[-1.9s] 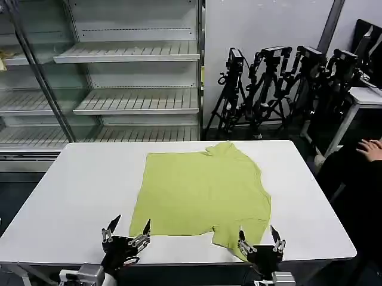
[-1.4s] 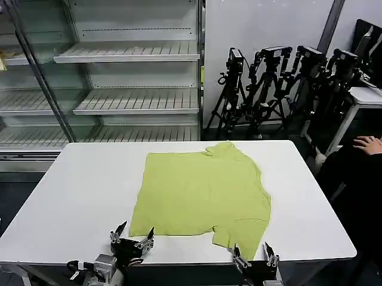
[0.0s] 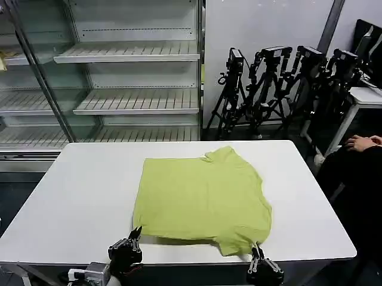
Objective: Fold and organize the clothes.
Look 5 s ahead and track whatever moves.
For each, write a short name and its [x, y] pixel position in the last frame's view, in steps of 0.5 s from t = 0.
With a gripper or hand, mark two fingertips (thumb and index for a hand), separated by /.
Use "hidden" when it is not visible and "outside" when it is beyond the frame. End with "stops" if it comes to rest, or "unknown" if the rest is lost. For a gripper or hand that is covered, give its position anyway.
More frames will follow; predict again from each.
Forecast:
lime green T-shirt: [204, 201] [203, 197] [203, 193] [202, 189] [202, 189] [202, 188] [202, 189] [202, 189] [202, 189] [202, 189] [202, 192]
hand on the left: [349, 149]/[346, 145] [349, 147]/[346, 143] [349, 146]/[346, 141] [351, 143]/[348, 139] [358, 141]/[354, 135] [353, 143]/[349, 141] stops
robot's left gripper: [139, 227]/[139, 227] [142, 221]/[142, 221] [146, 214]/[146, 214] [146, 201]/[146, 201] [149, 196]/[150, 197] [141, 194]/[161, 200] [134, 200]/[155, 205] [138, 207]/[151, 210] [143, 208]/[144, 208] [142, 211]/[143, 211] [140, 215]/[141, 216]
robot's right gripper: [256, 231]/[256, 231] [256, 212]/[256, 212] [247, 203]/[247, 203] [247, 194]/[247, 194] [245, 189]/[245, 189] [234, 193]/[256, 191] [243, 199]/[265, 198] [253, 209]/[276, 209] [261, 213]/[262, 213] [258, 215]/[258, 215] [261, 218]/[261, 218]

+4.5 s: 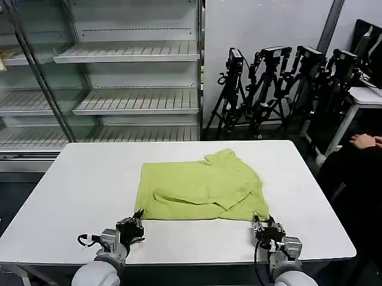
lime green T-shirt: [202, 189] [202, 192] [205, 201] [204, 213] [203, 217] stops
robot's left gripper: [142, 211]/[143, 211] [140, 215]/[141, 216] [136, 227]/[137, 228] [119, 240]/[142, 244] [111, 236]/[136, 241] [114, 216]/[138, 220] [122, 194]/[143, 197] [133, 181]/[152, 184] [144, 180]/[145, 180] [143, 184]/[143, 184] [142, 183]/[143, 184]
robot's right gripper: [258, 215]/[258, 215] [261, 218]/[261, 218] [267, 225]/[267, 225] [256, 242]/[280, 239] [262, 227]/[288, 224] [257, 197]/[282, 195] [238, 172]/[258, 171] [226, 164]/[244, 162] [227, 164]/[231, 163] [228, 167]/[228, 167] [228, 163]/[228, 163]

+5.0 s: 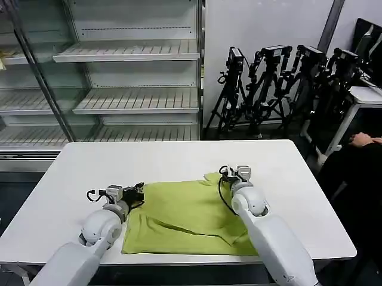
lime green T-shirt: [203, 217] [202, 214] [199, 213] [198, 222] [202, 227] [203, 227] [203, 227] [203, 227] [197, 226] [186, 225] [175, 224]
robot's left gripper: [142, 183]/[143, 184] [139, 176]/[140, 176] [139, 180]/[140, 180] [139, 194]/[139, 194] [142, 210]/[143, 210] [126, 207]/[148, 213] [131, 219]/[153, 220] [145, 220]/[148, 220] [149, 220]/[149, 220] [144, 220]/[145, 220] [108, 213]/[109, 213]
robot's right gripper: [228, 163]/[228, 163] [234, 152]/[234, 152] [241, 163]/[241, 163] [247, 186]/[247, 186] [242, 204]/[262, 203] [247, 209]/[270, 209] [251, 215]/[274, 216] [252, 217]/[276, 218] [253, 218]/[277, 219] [256, 218]/[281, 220] [256, 216]/[281, 218]

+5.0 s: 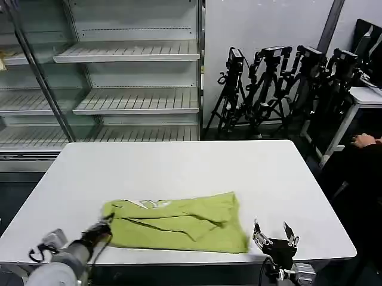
lime green T-shirt: [175, 224] [174, 222] [173, 219] [179, 219] [181, 221] [181, 221] [181, 221] [181, 221] [184, 221] [183, 219] [142, 210]
hand on the left: [355, 145]/[352, 142] [355, 145]/[352, 142] [355, 145]/[352, 142] [355, 145]/[352, 142] [355, 145]/[352, 142] [342, 154]/[339, 151] [330, 162]/[326, 158] [328, 163]/[324, 158] [329, 164]/[326, 160] [327, 166]/[324, 161] [321, 168]/[317, 163]
hand on the right: [380, 143]/[375, 140] [380, 143]/[375, 140] [380, 143]/[375, 140] [380, 143]/[376, 140] [380, 143]/[376, 140] [380, 146]/[377, 141] [381, 149]/[377, 142] [381, 147]/[378, 142] [381, 145]/[380, 141] [381, 148]/[378, 143] [378, 153]/[373, 146]
robot's left gripper: [108, 213]/[109, 213] [95, 197]/[96, 196] [143, 194]/[144, 194] [181, 200]/[181, 199] [186, 204]/[201, 196] [170, 202]/[186, 195] [146, 211]/[162, 204] [150, 215]/[165, 208] [163, 211]/[164, 210] [163, 208]/[164, 208] [128, 196]/[129, 196]
robot's right gripper: [256, 216]/[281, 218] [254, 214]/[278, 216] [252, 215]/[276, 217] [250, 215]/[275, 216] [251, 213]/[275, 215] [249, 211]/[273, 213] [248, 212]/[272, 213] [252, 212]/[277, 213] [254, 213]/[279, 215] [254, 212]/[280, 214] [252, 209]/[276, 211]

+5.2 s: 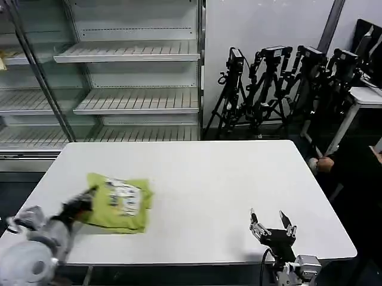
lime green T-shirt: [116, 204] [72, 197] [131, 198] [179, 194] [199, 199] stops
hand on the left: [318, 170]/[314, 164] [316, 174]/[310, 167] [315, 173]/[310, 166] [317, 170]/[312, 164] [316, 170]/[311, 165] [316, 171]/[311, 166] [315, 172]/[311, 166] [315, 173]/[310, 167] [316, 174]/[311, 169] [318, 179]/[313, 173] outside
hand on the right: [376, 155]/[370, 147] [369, 157]/[362, 149] [371, 158]/[364, 150] [375, 160]/[369, 153] [378, 165]/[374, 160] [379, 167]/[375, 162] [379, 168]/[376, 164] [380, 169]/[376, 165] [379, 169]/[375, 165] [378, 172]/[373, 168] [374, 175]/[367, 171]
robot's left gripper: [91, 185]/[92, 184] [84, 181]/[85, 181] [155, 193]/[156, 193] [200, 189]/[208, 189] [213, 181]/[232, 180] [186, 166]/[205, 165] [130, 177]/[153, 179] [118, 195]/[143, 199] [147, 211]/[169, 223] [166, 216]/[185, 229] [165, 204]/[184, 214]
robot's right gripper: [252, 205]/[276, 206] [255, 207]/[279, 208] [258, 212]/[282, 213] [260, 214]/[285, 215] [260, 215]/[285, 216] [258, 208]/[284, 209] [250, 201]/[275, 200] [244, 201]/[271, 199] [249, 203]/[275, 201] [254, 205]/[281, 203] [256, 206]/[283, 204]

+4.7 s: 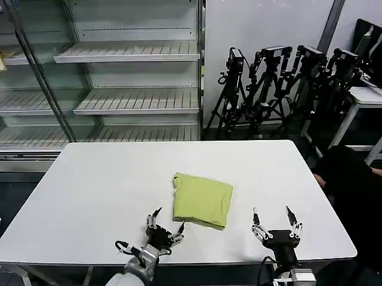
lime green T-shirt: [202, 200] [201, 198] [199, 196] [197, 195] [195, 194] stops
hand on the left: [319, 182]/[314, 176] outside outside [353, 192]/[344, 189] [356, 194]/[346, 192] [350, 202]/[339, 199] [341, 198]/[331, 194] [349, 199]/[340, 195] [352, 192]/[341, 188] [352, 188]/[342, 184] [353, 186]/[343, 182]
hand on the right: [377, 173]/[371, 169] [371, 177]/[364, 173] [361, 188]/[355, 189] [351, 198]/[346, 205] [347, 196]/[345, 203] [349, 211]/[341, 207] [347, 224]/[339, 215] [336, 204]/[329, 199] [337, 185]/[333, 190] [346, 180]/[335, 187] [354, 178]/[336, 185]
robot's left gripper: [164, 210]/[183, 221] [160, 197]/[179, 207] [164, 192]/[164, 192] [166, 184]/[167, 184] [154, 181]/[173, 192] [160, 182]/[179, 195] [136, 180]/[160, 185] [121, 191]/[146, 193] [119, 197]/[144, 198] stops
robot's right gripper: [255, 205]/[281, 203] [258, 206]/[285, 205] [260, 206]/[287, 205] [262, 205]/[290, 204] [265, 205]/[293, 205] [263, 206]/[292, 206] [233, 207]/[255, 210] [205, 200]/[223, 206] [202, 196]/[218, 205] [210, 201]/[210, 201] [215, 203]/[215, 203]

